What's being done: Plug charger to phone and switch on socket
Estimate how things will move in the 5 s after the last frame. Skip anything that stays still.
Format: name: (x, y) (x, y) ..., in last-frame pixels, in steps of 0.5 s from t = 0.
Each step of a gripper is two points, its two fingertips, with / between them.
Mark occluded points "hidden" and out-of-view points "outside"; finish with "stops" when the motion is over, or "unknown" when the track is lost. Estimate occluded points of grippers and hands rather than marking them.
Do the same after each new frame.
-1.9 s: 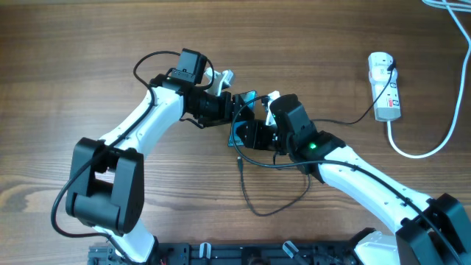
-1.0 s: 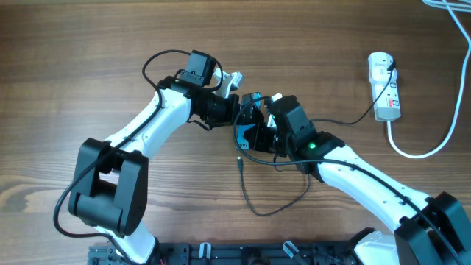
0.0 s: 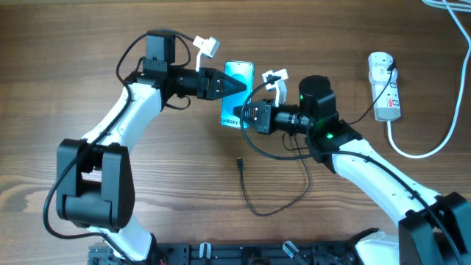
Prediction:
blue Galaxy phone: (237, 94) (235, 93) (238, 94) (241, 96) (243, 92) (244, 91) (240, 91) (228, 89) (216, 109) (225, 119) (235, 123)
robot's left gripper: (244, 87)/(245, 87) (243, 87)/(242, 87) (246, 90)/(246, 90) (248, 90)/(248, 90) (248, 89)/(248, 90) (251, 91)/(251, 92) (252, 93)/(252, 93) (233, 90)/(233, 90) (214, 111)/(215, 111) (230, 117)/(231, 117) (242, 122)/(242, 122)
robot's right gripper: (235, 111)/(235, 111) (234, 110)/(234, 110) (234, 109)/(241, 105) (236, 114)/(236, 113) (236, 111)/(236, 110) (238, 106)/(238, 106) (238, 107)/(247, 107) (258, 106)/(266, 107) (268, 109)/(289, 116) (281, 105)/(307, 113) (285, 102)/(311, 113)

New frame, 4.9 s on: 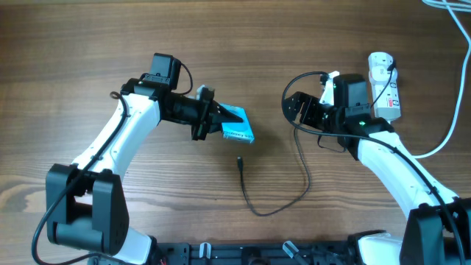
blue Galaxy phone: (234, 123) (240, 125) (241, 125) (241, 123) (242, 122) (244, 123) (247, 119) (252, 106) (237, 99) (218, 93) (207, 91)
robot's left gripper: (241, 122)/(241, 122) (244, 123)/(244, 122) (247, 124)/(247, 123) (248, 123)/(248, 122) (248, 121)/(248, 120) (249, 121)/(249, 120) (255, 125)/(255, 125) (258, 112)/(258, 112) (257, 99)/(257, 98) (222, 91)/(222, 91) (211, 91)/(211, 91)
robot's right gripper: (284, 103)/(311, 113) (285, 102)/(311, 113) (285, 102)/(311, 113) (285, 102)/(311, 113) (285, 102)/(311, 113) (285, 102)/(311, 113) (285, 102)/(311, 113) (285, 102)/(311, 113) (285, 101)/(311, 113) (292, 102)/(303, 109) (263, 144)/(263, 144)

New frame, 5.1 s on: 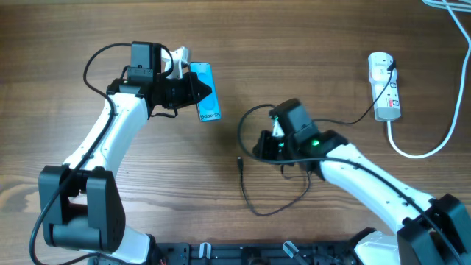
blue Galaxy phone: (205, 91) (192, 93) stops
robot's left gripper: (208, 91)/(209, 90) (194, 92)/(195, 92) stops
robot's right gripper: (253, 152)/(253, 152) (223, 185)/(223, 185) (223, 174)/(247, 171) (239, 192)/(253, 188) (238, 190)/(250, 187) (232, 182)/(244, 179) (232, 177)/(246, 174) (232, 174)/(245, 172) (239, 170)/(245, 169) (241, 168)/(243, 168) (236, 163)/(237, 163)

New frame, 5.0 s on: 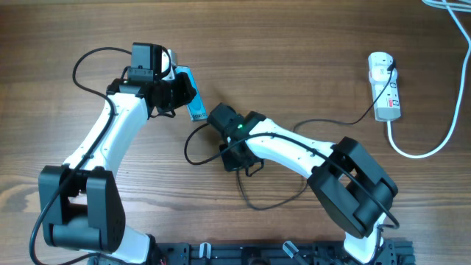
blue Galaxy phone: (191, 93) (181, 88) (191, 86) (188, 86) (183, 86) stops
black charger cable: (300, 152) (291, 146) (280, 141) (275, 136) (276, 133) stops
robot's left gripper: (193, 92)/(194, 92) (188, 87)/(188, 87) (205, 86)/(205, 86) (191, 84)/(191, 84) stops
robot's right gripper: (236, 163)/(237, 163) (220, 153)/(220, 153) (196, 153)/(196, 153) (198, 142)/(199, 141) (199, 132)/(199, 132) (199, 131)/(199, 131) (198, 130)/(198, 130) (199, 134)/(200, 134) (198, 131)/(198, 131) stops

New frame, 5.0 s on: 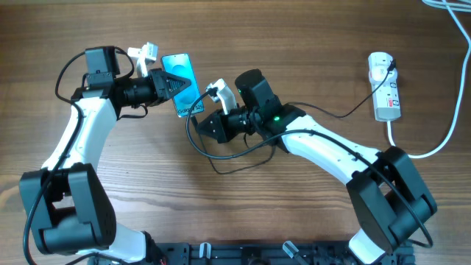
blue Galaxy phone: (183, 85) (181, 84) (181, 82) (184, 82) (191, 86) (190, 86) (190, 86) (189, 85) (190, 84) (191, 83) (195, 84)
robot's left gripper: (189, 83)/(189, 83) (187, 82)/(188, 82) (187, 82)/(187, 82) (189, 79)/(189, 78) (196, 84)/(197, 84) (196, 84)/(197, 84) (196, 85)/(197, 84) (196, 84)/(196, 84) (195, 83)/(195, 83) (197, 80)/(197, 80) (203, 85)/(203, 85)
robot's right gripper: (198, 128)/(198, 128) (195, 126)/(195, 126) (194, 124)/(195, 124) (193, 122)/(195, 121) (190, 126)/(207, 121) (188, 139)/(198, 135) (191, 136)/(197, 134) (194, 134)/(195, 134) (193, 131)/(193, 131) (194, 128)/(194, 128) (188, 121)/(208, 115)

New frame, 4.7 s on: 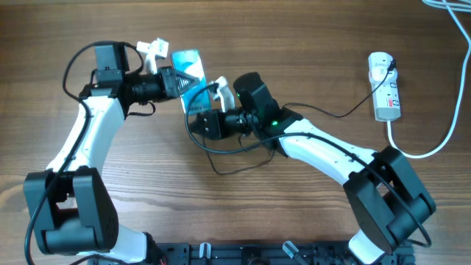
blue Galaxy phone: (191, 82) (197, 85) (203, 88) (204, 89) (204, 89) (204, 89) (205, 90) (205, 91) (204, 91) (213, 92) (225, 96)
black charger cable: (275, 130) (278, 134) (280, 137) (281, 138) (281, 138) (281, 138) (281, 139) (281, 139) (280, 138) (283, 139) (287, 141)
robot's left gripper: (198, 82)/(199, 82) (205, 86)/(205, 86) (210, 87)/(211, 87) (211, 87)/(211, 87) (211, 87)/(211, 87) (211, 88)/(211, 88) (213, 88)/(213, 88) (213, 89)/(213, 89) (211, 89)/(215, 88) (206, 88)/(216, 86) (189, 86)/(210, 84)
robot's right gripper: (188, 126)/(196, 124) (207, 107)/(222, 103) (216, 111)/(228, 107) (204, 113)/(212, 104) (207, 111)/(211, 107) (208, 111)/(211, 109) (208, 113)/(209, 112) (209, 114)/(209, 114) (208, 114)/(208, 113) (212, 112)/(213, 112) (223, 115)/(224, 115)

